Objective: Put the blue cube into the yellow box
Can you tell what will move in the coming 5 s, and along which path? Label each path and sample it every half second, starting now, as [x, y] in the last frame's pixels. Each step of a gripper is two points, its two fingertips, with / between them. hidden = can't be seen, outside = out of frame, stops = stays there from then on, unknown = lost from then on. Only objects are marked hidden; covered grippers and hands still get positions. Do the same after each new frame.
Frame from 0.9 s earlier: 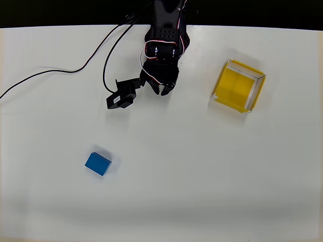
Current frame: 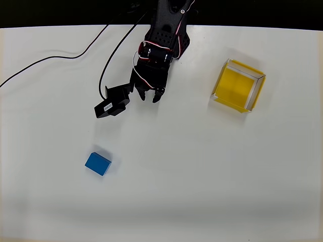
blue cube: [98, 164] [98, 164] [98, 164] [98, 164] [98, 164] [98, 164] [96, 164] [95, 164] [96, 163] [100, 161] [110, 158]
gripper: [143, 100]/[150, 102] [91, 128]/[111, 139] [70, 148]/[101, 172] [75, 154]/[102, 180] [82, 160]/[108, 183] [87, 160]/[110, 179] [85, 163]/[101, 175] [84, 164]/[101, 175] [88, 159]/[107, 171] [88, 160]/[107, 171] [98, 157]/[117, 166]

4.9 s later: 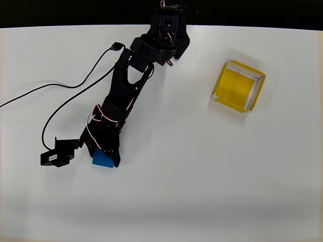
blue cube: [104, 158] [136, 154] [168, 150] [208, 125] [236, 101] [245, 93] [244, 90] [239, 87] hidden [240, 83] [240, 83]
gripper: [93, 158]/[113, 167] [111, 160]/[133, 167] [149, 163]/[175, 165] [200, 135]/[224, 127] [229, 108]/[251, 95] [240, 100]/[260, 87] [237, 98]/[256, 84] [234, 95]/[252, 81] [229, 101]/[248, 87] [182, 140]/[186, 139] [162, 123]/[162, 123]

